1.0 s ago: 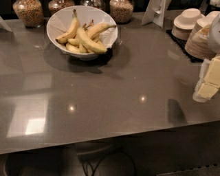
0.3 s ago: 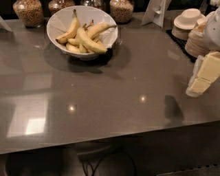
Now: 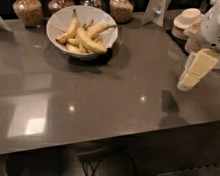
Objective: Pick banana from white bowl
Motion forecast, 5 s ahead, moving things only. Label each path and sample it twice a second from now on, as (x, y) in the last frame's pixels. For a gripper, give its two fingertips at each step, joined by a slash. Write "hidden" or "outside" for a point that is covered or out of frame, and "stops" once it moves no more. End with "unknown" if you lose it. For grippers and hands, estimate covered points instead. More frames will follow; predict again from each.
robot gripper: (185, 89)/(180, 86) (163, 78)/(159, 75) (139, 72)/(136, 68) (119, 68)/(116, 64) (106, 65)/(104, 61) (94, 62)/(92, 58) (82, 55)/(81, 51) (76, 51)/(76, 46) (74, 50)/(76, 43) (77, 48)/(80, 40) (79, 47)/(82, 39)

